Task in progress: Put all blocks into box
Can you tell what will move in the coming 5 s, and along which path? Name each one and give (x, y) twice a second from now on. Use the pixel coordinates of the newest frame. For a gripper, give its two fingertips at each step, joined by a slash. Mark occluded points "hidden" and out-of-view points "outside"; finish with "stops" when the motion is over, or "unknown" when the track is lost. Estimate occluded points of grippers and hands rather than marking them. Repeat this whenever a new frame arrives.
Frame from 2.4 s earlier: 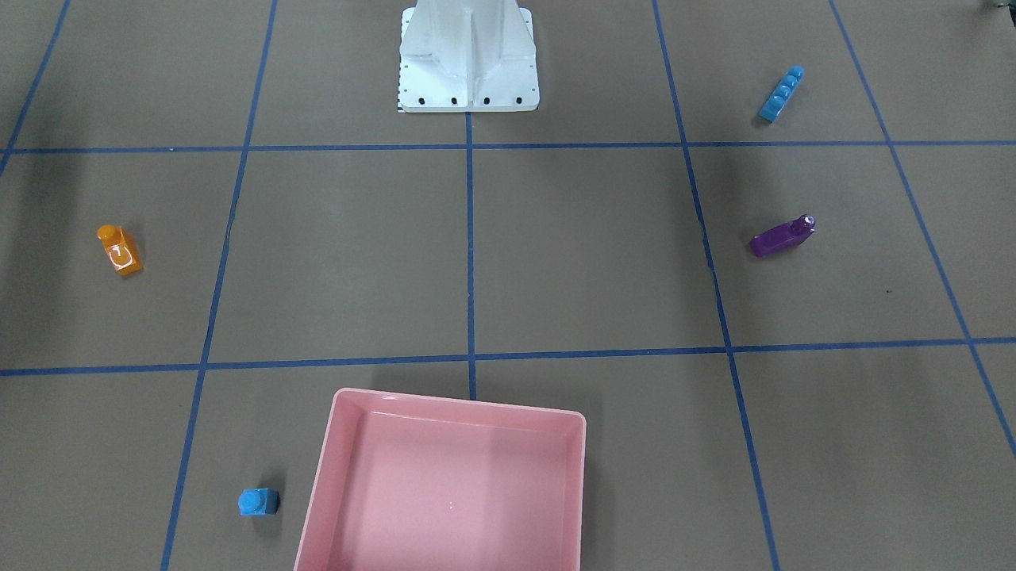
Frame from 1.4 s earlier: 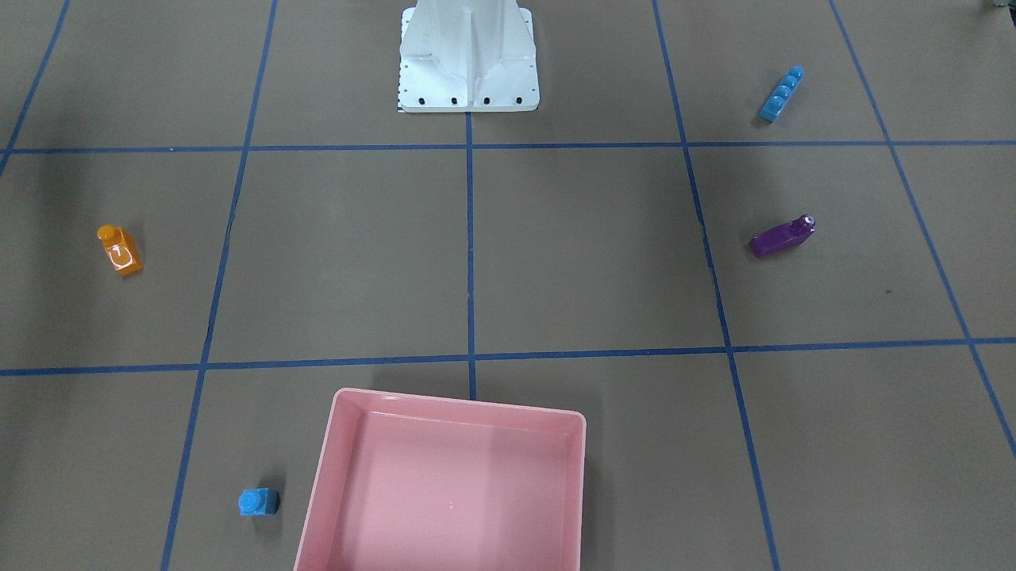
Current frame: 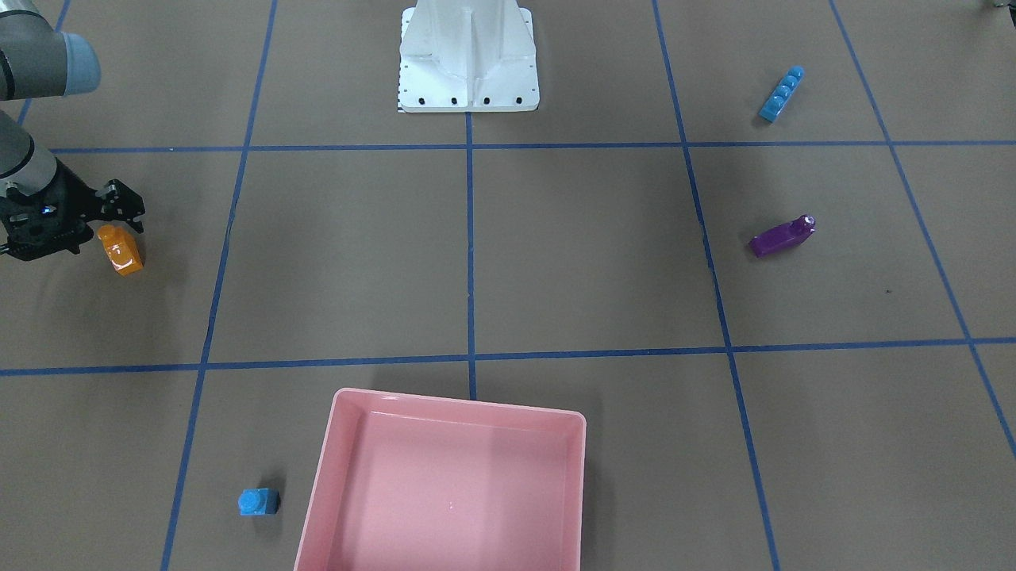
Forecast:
orange block: (119, 251) (118, 251) (117, 251) (88, 251) (58, 251) (99, 268) (171, 293) (220, 307) (268, 321) (306, 336) (328, 351)
robot's left gripper: outside outside outside/(1014, 168) outside/(968, 160) (925, 186)/(860, 163) (848, 197)/(792, 172) (830, 225)/(779, 199) (825, 245)/(776, 219) (810, 247)/(763, 221) (806, 249)/(762, 224) (790, 244)/(771, 234)
robot's right gripper: (141, 231)/(83, 251) (140, 237)/(87, 255) (131, 242)/(110, 249) (110, 235)/(88, 242) (70, 234)/(47, 242) (95, 253)/(74, 256) (197, 282)/(178, 279) (294, 302)/(273, 294) (313, 318)/(291, 308) (332, 327)/(310, 317) (355, 346)/(331, 335)

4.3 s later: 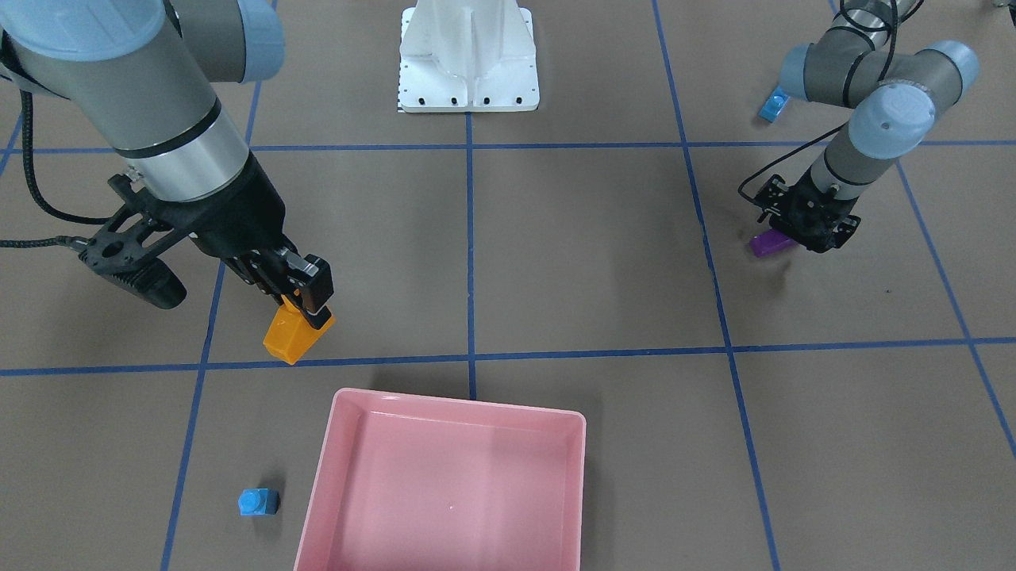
orange block: (297, 330) (319, 345) (345, 384) (373, 441) (401, 469) (427, 475) (454, 480) (462, 482) (462, 482) (456, 482) (441, 483)
long purple block: (783, 236) (782, 239) (779, 227) (775, 204) (755, 201) (722, 214) (690, 227) (611, 298) (537, 405) (500, 470) (518, 472)
robot's left gripper: (808, 248)/(762, 222) (799, 248)/(766, 229) (788, 233)/(771, 223) (786, 199)/(767, 189) (782, 203)/(762, 193) (770, 208)/(748, 198) (718, 221)/(693, 213) (611, 298)/(584, 294) (529, 412)/(502, 410) (502, 468)/(475, 468) (505, 474)/(474, 476)
robot's right gripper: (323, 323)/(301, 313) (345, 339)/(322, 328) (368, 355)/(342, 345) (405, 428)/(378, 420) (419, 467)/(394, 461) (437, 471)/(400, 465) (435, 487)/(357, 483) (263, 511)/(178, 523) (153, 506)/(69, 525) (183, 482)/(107, 505) (231, 478)/(159, 506)

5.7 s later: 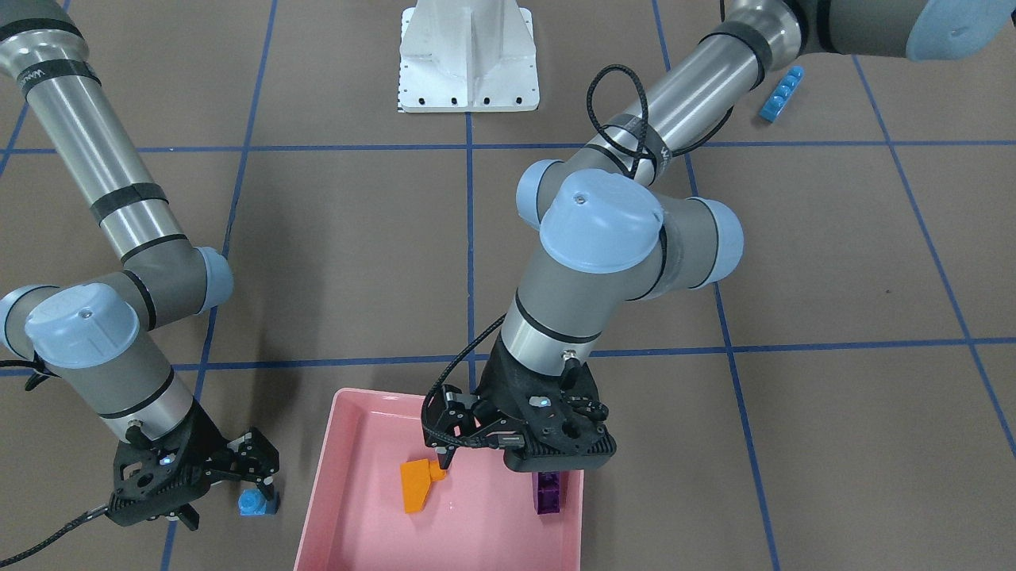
small blue block: (257, 501) (255, 502) (253, 503) (247, 505) (216, 513) (200, 518) (294, 496) (378, 475) (377, 455) (376, 437) (378, 433)
robot's left gripper: (523, 459)/(446, 461) (614, 431)/(540, 433) (692, 376)/(626, 372) (745, 320)/(685, 310) (758, 255)/(703, 244) (779, 208)/(727, 195) (802, 176)/(750, 164) (837, 145)/(786, 133) (833, 119)/(786, 105) (823, 99)/(778, 84) (820, 92)/(776, 77)
robot's right gripper: (271, 497)/(201, 525) (285, 495)/(217, 522) (288, 491)/(226, 515) (271, 502)/(244, 512) (249, 517)/(223, 528) (221, 511)/(192, 521) (334, 489)/(305, 496) (405, 478)/(375, 483) (441, 476)/(365, 485) (401, 450)/(320, 456) (266, 369)/(184, 373)

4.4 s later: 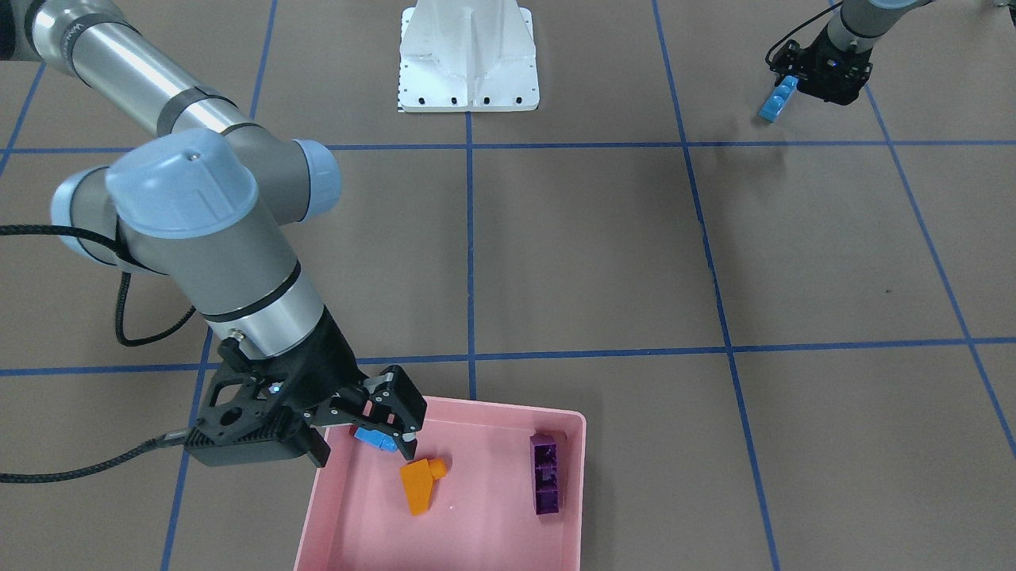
long blue block: (781, 94) (781, 94) (779, 96) (776, 92) (770, 80) (757, 88) (744, 97) (714, 121) (678, 154) (644, 190) (630, 216)
robot's left gripper: (823, 101)/(777, 86) (820, 92)/(776, 77) (809, 99)/(766, 83) (789, 96)/(759, 85) (777, 80)/(762, 74) (775, 60)/(760, 53) (754, 89)/(739, 82) (716, 129)/(698, 122) (692, 156)/(671, 149) (653, 188)/(630, 183) (624, 232)/(599, 227)
robot's right gripper: (410, 455)/(329, 462) (283, 381)/(201, 385) (175, 292)/(92, 298) (121, 259)/(39, 267) (68, 217)/outside (23, 187)/outside outside outside outside outside outside

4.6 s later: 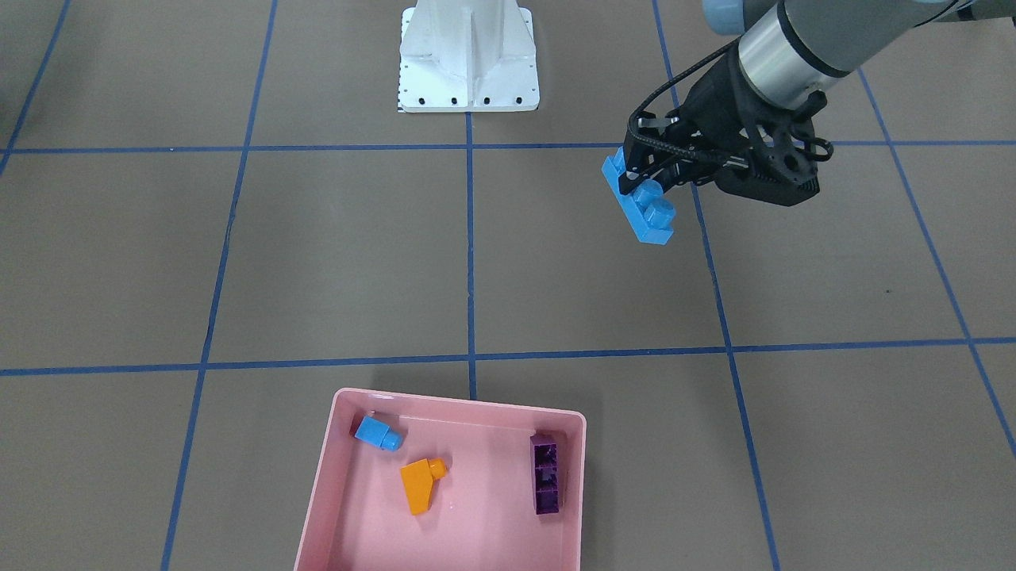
orange block: (419, 484) (419, 484) (419, 484) (419, 484) (419, 484) (419, 484) (416, 489) (406, 508) (402, 517) stops
small blue block: (378, 433) (378, 433) (378, 433) (378, 433) (378, 433) (378, 433) (376, 440) (367, 468) (364, 481) stops
long blue block: (638, 197) (628, 220) (617, 244) (601, 274) (545, 340) (489, 407) (449, 456) (452, 451) stops
robot's left gripper: (647, 196)/(623, 191) (623, 236)/(597, 232) (620, 244)/(595, 240) (614, 260)/(588, 256) (567, 320)/(539, 318) (495, 444)/(469, 451) (456, 436)/(427, 445) (490, 428)/(424, 445) (602, 440)/(543, 467) (763, 435)/(712, 455) (871, 414)/(822, 427)
robot's right gripper: outside outside outside outside outside outside outside outside outside (163, 342)/(131, 353) (332, 436)/(300, 445)

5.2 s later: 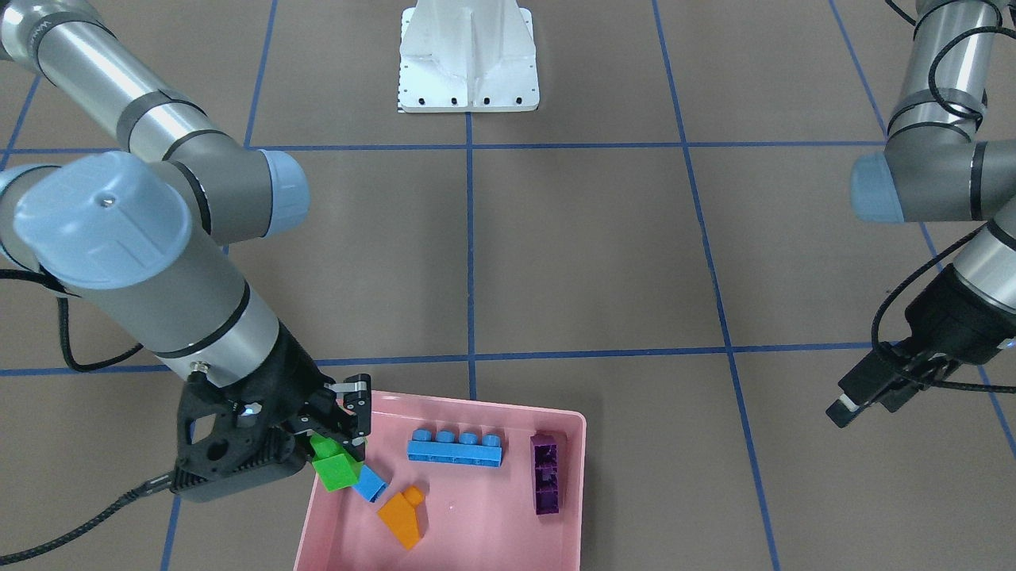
green block: (333, 462) (387, 469) (424, 475) stops
robot's left gripper: (883, 408)/(835, 421) (918, 413)/(870, 428) (940, 410)/(887, 422) outside/(971, 395) outside outside outside outside outside outside outside
robot's right gripper: (361, 455)/(330, 464) (433, 482)/(404, 491) (451, 480)/(376, 500) (380, 440)/(291, 465) (211, 375)/(125, 397) (83, 355)/outside outside outside outside outside outside

